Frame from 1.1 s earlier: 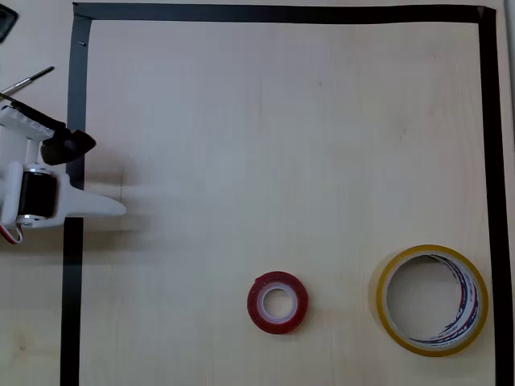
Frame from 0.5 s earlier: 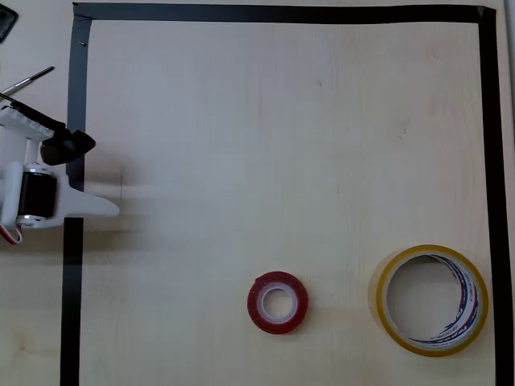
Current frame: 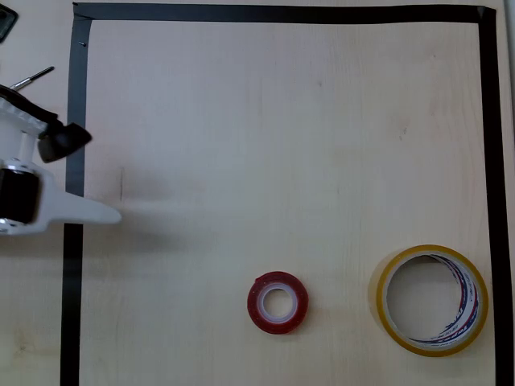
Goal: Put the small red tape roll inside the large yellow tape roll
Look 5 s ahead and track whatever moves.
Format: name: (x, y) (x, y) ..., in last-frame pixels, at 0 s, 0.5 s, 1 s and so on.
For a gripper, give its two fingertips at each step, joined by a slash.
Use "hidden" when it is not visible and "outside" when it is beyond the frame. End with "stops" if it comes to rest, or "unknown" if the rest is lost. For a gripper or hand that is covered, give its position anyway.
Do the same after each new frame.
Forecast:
small red tape roll: (278, 302) (278, 302) (278, 302) (278, 302) (278, 302) (281, 305) (281, 303) (286, 292) (313, 283) (348, 288) (385, 296)
gripper: (121, 215)/(121, 215) (201, 239)/(201, 239) (233, 269)/(233, 269) (242, 282)/(250, 285) (248, 287)/(265, 295) (261, 301)/(279, 310) (259, 301)/(268, 306) (244, 277)/(254, 280) (289, 269)/(297, 271) (355, 279)/(362, 281) (407, 276)/(414, 278)

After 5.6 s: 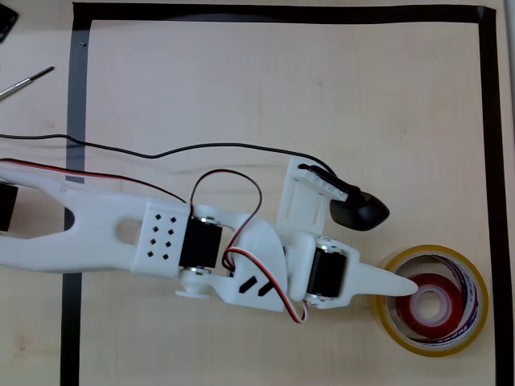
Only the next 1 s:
gripper: (407, 284)/(416, 288) (286, 251)/(286, 251) (164, 236)/(164, 236)

